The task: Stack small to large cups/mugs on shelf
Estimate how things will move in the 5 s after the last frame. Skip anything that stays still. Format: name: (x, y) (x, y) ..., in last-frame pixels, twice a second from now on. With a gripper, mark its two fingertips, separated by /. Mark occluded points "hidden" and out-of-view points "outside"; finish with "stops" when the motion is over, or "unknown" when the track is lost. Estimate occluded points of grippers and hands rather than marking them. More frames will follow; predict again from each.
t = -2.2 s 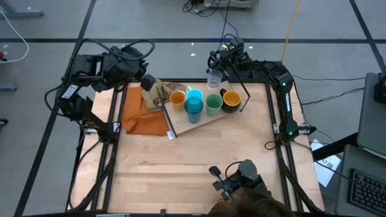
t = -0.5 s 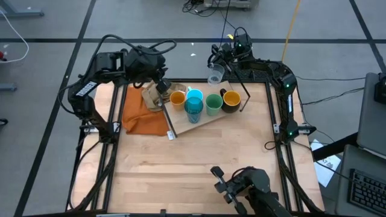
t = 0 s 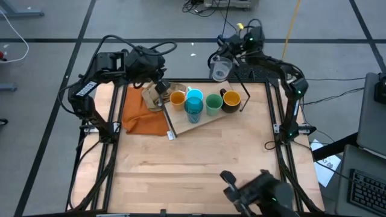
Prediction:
clear plastic cup: (222, 69) (247, 68) (257, 84) (248, 110) (242, 128) (239, 136) (237, 139) (235, 143) (233, 144) (229, 143) (227, 145)
robot's left gripper: (163, 66)/(165, 69) (150, 57)/(153, 60) (143, 55)/(146, 58) (143, 52)/(145, 55) (143, 51)/(146, 53) stops
robot's right gripper: (214, 59)/(214, 59) (238, 54)/(238, 54) (256, 71)/(256, 71) (246, 98)/(246, 98) (238, 119)/(238, 119) (236, 124)/(236, 124) (234, 128)/(234, 128) (230, 134)/(230, 134) (228, 135)/(228, 135) (225, 133)/(225, 133) (223, 134)/(223, 134)

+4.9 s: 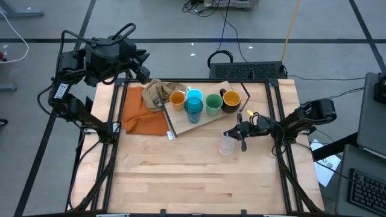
robot's right gripper: (224, 134)/(224, 134) (222, 135)/(222, 135) (222, 136)/(222, 136) (223, 137)/(223, 136) (223, 138)/(223, 136) (223, 139)/(223, 134) (226, 137)/(226, 132) (226, 138)/(226, 130) (226, 137)/(227, 129) (227, 131)/(228, 122) (231, 123)/(230, 113)

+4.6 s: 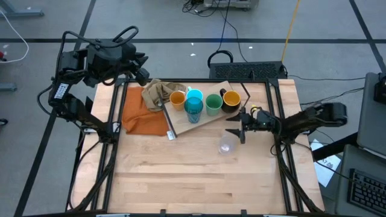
robot's right gripper: (227, 131)/(228, 122) (231, 120)/(231, 110) (240, 122)/(239, 112) (247, 148)/(245, 139) (233, 144)/(233, 135) (229, 140)/(230, 131) (227, 144)/(228, 135) (225, 145)/(226, 137) (226, 145)/(227, 137) (226, 143)/(227, 139) (227, 141)/(227, 141)

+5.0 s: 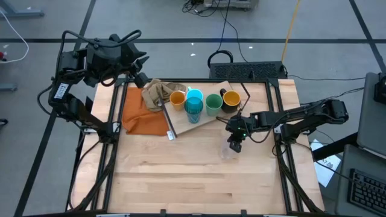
clear plastic cup: (228, 147) (217, 110) (220, 71) (217, 61) (216, 64) (213, 74) (211, 82) (211, 86) (211, 90) stops
robot's left gripper: (145, 53)/(148, 57) (143, 51)/(145, 54) (143, 50)/(145, 53) (143, 50)/(145, 53) (142, 49)/(145, 52) (141, 50)/(144, 53) (140, 51)/(142, 55) (137, 49)/(140, 52) stops
robot's right gripper: (227, 141)/(227, 141) (220, 107)/(220, 107) (225, 65)/(225, 65) (221, 53)/(221, 53) (219, 57)/(219, 57) (215, 67)/(215, 67) (212, 75)/(212, 75) (212, 80)/(212, 80) (211, 84)/(211, 84) (211, 85)/(212, 84) (211, 80)/(213, 78)

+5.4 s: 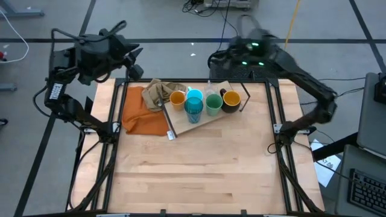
robot's left gripper: (139, 45)/(141, 48) (135, 57)/(136, 61) (74, 71)/(74, 74) (76, 92)/(77, 94) (99, 110)/(100, 112) (105, 116)/(105, 119) (113, 115)/(114, 119) (113, 116)/(114, 119) (113, 116)/(113, 119) (112, 112)/(112, 116) (112, 112)/(113, 115)
robot's right gripper: (211, 60)/(213, 57) (234, 80)/(233, 74) (305, 93)/(304, 87) (306, 110)/(304, 105) (269, 109)/(268, 105) (241, 114)/(241, 109) (237, 121)/(237, 117) (246, 124)/(246, 119) (243, 121)/(243, 117) (242, 123)/(242, 120) (241, 123)/(241, 123)

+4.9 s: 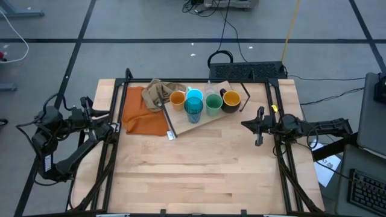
robot's left gripper: (112, 112)/(112, 115) (118, 115)/(118, 118) (93, 87)/(96, 88) (106, 79)/(108, 80) (123, 81)/(125, 82) (141, 95)/(142, 96) (152, 113)/(152, 116) (155, 129)/(154, 131) (154, 126)/(154, 126) (151, 126)/(151, 126) (151, 129)/(151, 129)

